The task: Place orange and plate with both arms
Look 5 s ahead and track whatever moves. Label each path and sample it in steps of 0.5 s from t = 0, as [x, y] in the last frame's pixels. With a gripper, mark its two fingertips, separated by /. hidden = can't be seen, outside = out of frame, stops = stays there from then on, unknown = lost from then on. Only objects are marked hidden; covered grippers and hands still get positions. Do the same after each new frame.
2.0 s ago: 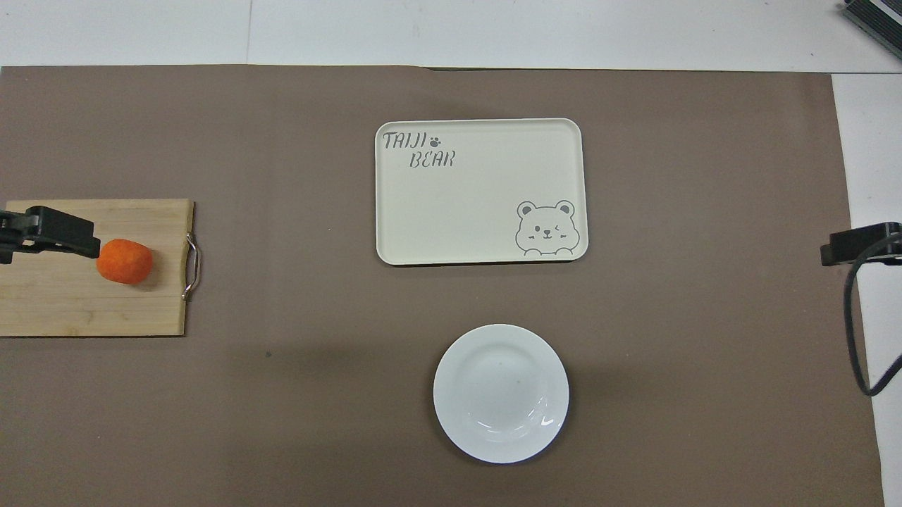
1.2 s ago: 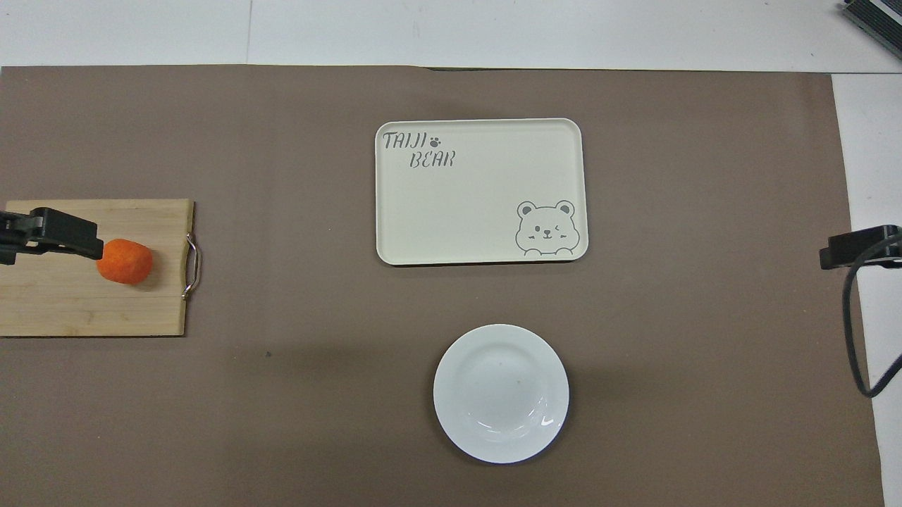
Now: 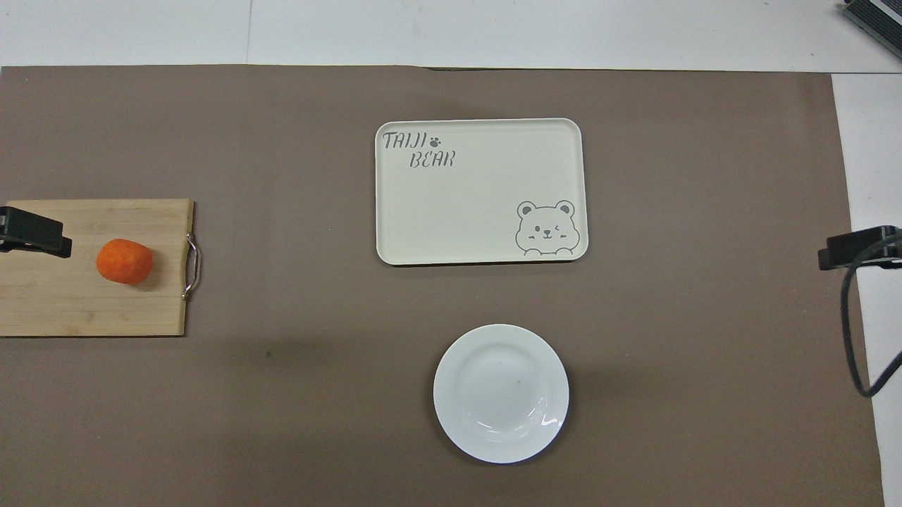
orange: [124, 261] [124, 261] [124, 261] [124, 261] [124, 261] [124, 261] [124, 262] [116, 254] [97, 237] [104, 237] [205, 265]
robot's left gripper: [58, 248]/outside [56, 236]/outside [73, 235]/[3, 237] [98, 241]/[36, 241] [121, 247]/[64, 246] [140, 251]/[87, 249] [152, 259]/[109, 255] [146, 251]/[107, 248] [126, 231]/[83, 228] [140, 231]/[87, 235] [243, 255]/[188, 260]

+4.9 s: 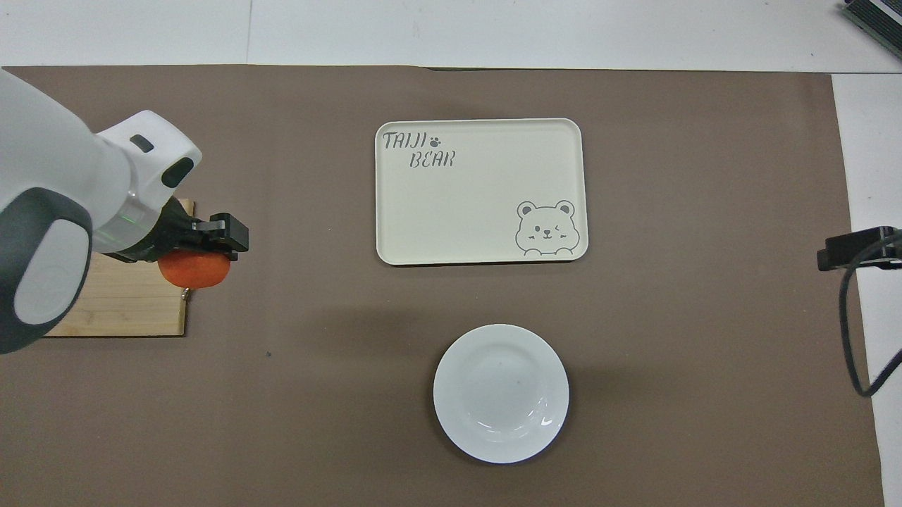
orange: [193, 261] [301, 304] [383, 346] hidden hidden [498, 376] [494, 371] stops
robot's left gripper: [232, 252]/[178, 257] [332, 289]/[278, 296] [413, 331]/[366, 336] [473, 368]/[431, 371] [519, 370]/[474, 378] [517, 345]/[464, 359] [419, 269]/[361, 290] [294, 216]/[231, 229] [188, 202]/[125, 207] [118, 212]/[48, 213] [90, 240]/[10, 244]
robot's right gripper: outside/[826, 261] outside/[826, 261] outside/[827, 261] outside/[826, 261] outside/[826, 261] [893, 266]/[813, 264] [798, 279]/[735, 277] [708, 288]/[660, 284] [649, 300]/[610, 304] [595, 316]/[562, 324] [564, 335]/[538, 347]

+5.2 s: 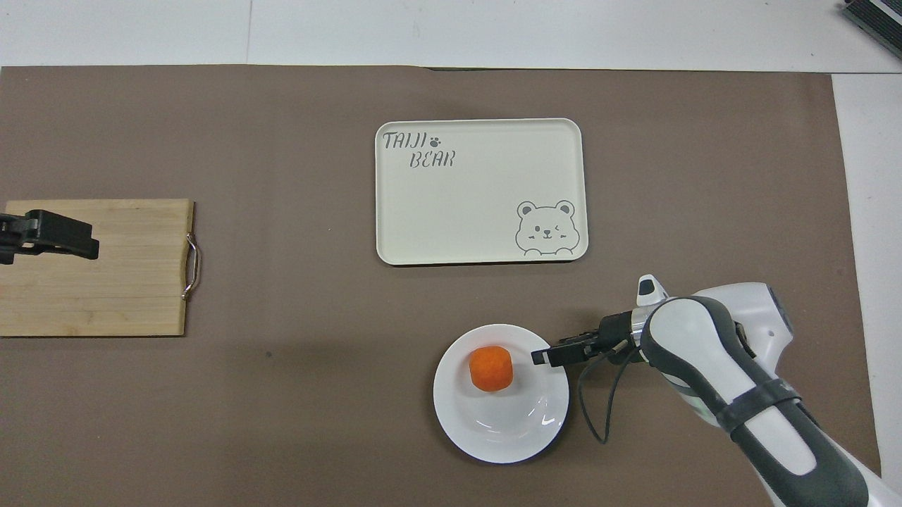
orange: [490, 368] [490, 368] [488, 368] [469, 378] [457, 369] [450, 336] [442, 264] [442, 200] [446, 182] [449, 190] [452, 193]
white plate: [500, 393] [500, 393] [499, 394] [494, 392] [487, 370] [480, 330] [474, 263] [473, 200] [477, 182] [479, 190] [482, 193]
robot's right gripper: [561, 345]/[535, 356] [562, 374]/[537, 385] [549, 381]/[535, 386] [536, 382]/[535, 382] [528, 366]/[527, 366] [526, 328]/[525, 328] [518, 264]/[517, 264] [523, 197]/[522, 197] [517, 190]/[516, 189] [521, 196]/[519, 195] [545, 199]/[528, 193]

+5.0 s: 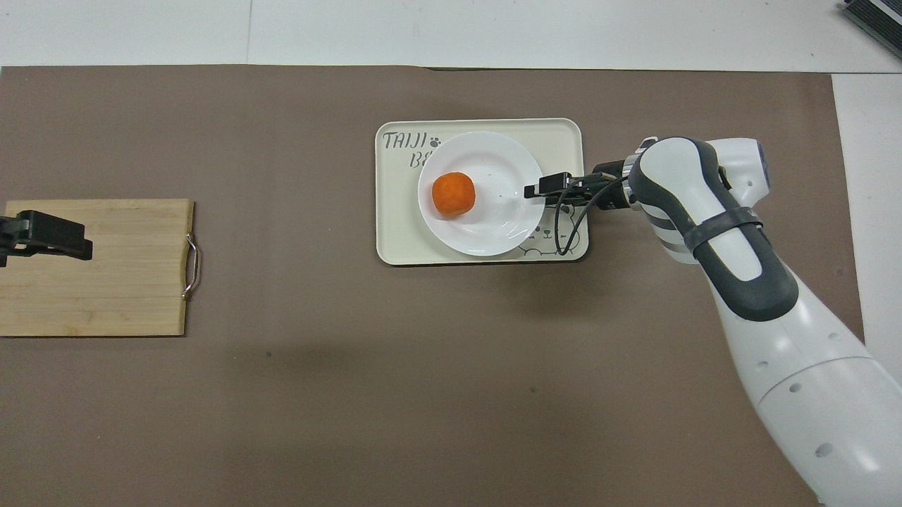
robot's right gripper: [547, 199]/[529, 193] [631, 181]/[587, 179] [697, 201]/[643, 199] [784, 231]/[727, 228] [864, 248]/[794, 246] outside/[854, 248] outside/[844, 254] outside/[827, 254] stops

